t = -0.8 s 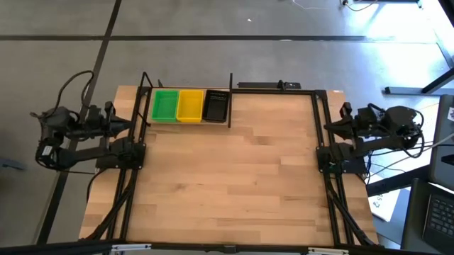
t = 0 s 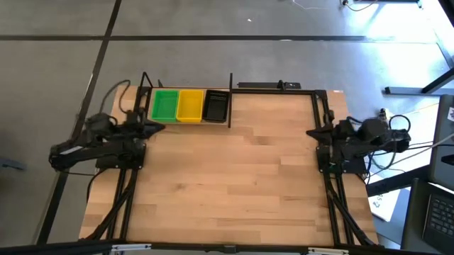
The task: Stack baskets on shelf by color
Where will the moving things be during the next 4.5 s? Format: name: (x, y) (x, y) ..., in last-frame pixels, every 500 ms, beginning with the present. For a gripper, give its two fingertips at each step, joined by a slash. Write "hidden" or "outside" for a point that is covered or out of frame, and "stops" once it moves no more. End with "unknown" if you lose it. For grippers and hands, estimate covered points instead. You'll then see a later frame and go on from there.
robot's left gripper: (164, 126)/(164, 126) (178, 135)/(178, 135) (178, 142)/(178, 142) stops
robot's right gripper: (306, 133)/(306, 133) (290, 141)/(290, 141) (286, 144)/(286, 144) stops

